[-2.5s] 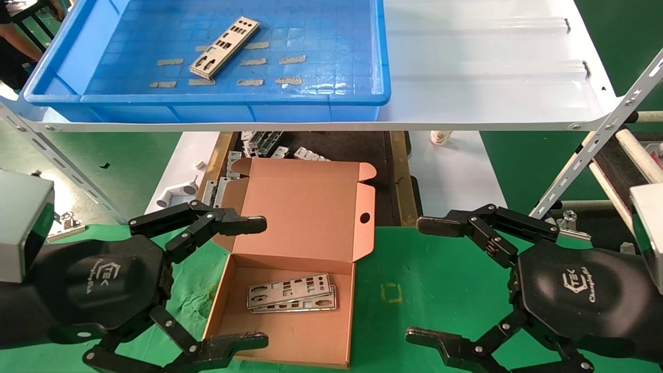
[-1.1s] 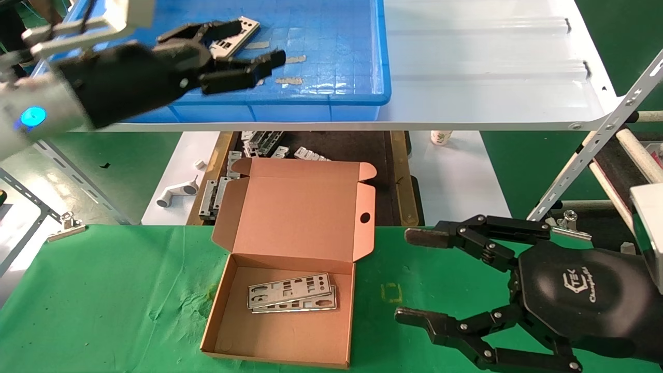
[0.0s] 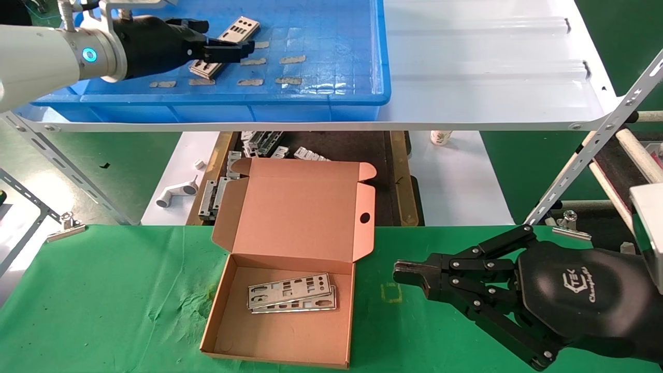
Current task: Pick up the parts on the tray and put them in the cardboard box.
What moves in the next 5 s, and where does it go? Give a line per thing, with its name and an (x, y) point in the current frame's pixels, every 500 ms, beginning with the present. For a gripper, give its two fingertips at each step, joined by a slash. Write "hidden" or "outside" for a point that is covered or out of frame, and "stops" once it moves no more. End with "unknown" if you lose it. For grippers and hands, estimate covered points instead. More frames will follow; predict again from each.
silver metal I/O shield plate: (225, 47) (225, 44) (225, 41) (227, 41) (227, 37) (226, 36) (226, 39) (226, 42) (226, 42) (227, 44) (220, 29)
left gripper: (208, 25)/(255, 47) (213, 27)/(250, 43) (218, 30)/(245, 39) (221, 25)/(241, 33) (222, 19)/(237, 27) (221, 18)/(236, 25) (218, 23)/(238, 30) (212, 23)/(246, 35) (213, 24)/(248, 36) (221, 26)/(243, 34) (215, 13)/(238, 21)

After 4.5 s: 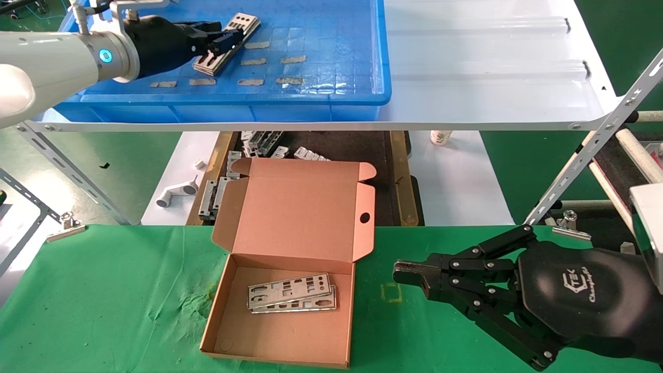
silver metal I/O shield plate: (227, 44) (220, 29) (228, 26) (282, 127) (289, 260) (292, 287) stops
left gripper: (221, 26)/(243, 34) (215, 13)/(238, 21) (231, 16)/(251, 24) (289, 110)/(292, 145) (300, 248)/(298, 276) (306, 274)/(303, 302) (307, 248)/(304, 289) (309, 230)/(312, 293) (302, 220)/(312, 292) (287, 216)/(298, 302) (271, 220)/(276, 326)
right gripper: (395, 267)/(394, 276) (395, 267)/(394, 276) (395, 267)/(394, 276) (395, 267)/(394, 276) (395, 267)/(394, 276) (395, 267)/(394, 276) (395, 267)/(394, 276) (394, 266)/(393, 277) (397, 250)/(391, 295) (408, 233)/(397, 320) (416, 226)/(404, 332)

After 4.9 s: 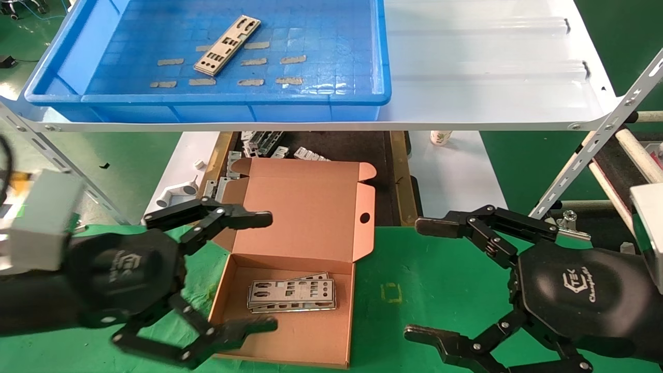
left gripper: (272, 219)/(278, 323) (267, 223)/(270, 338) stops

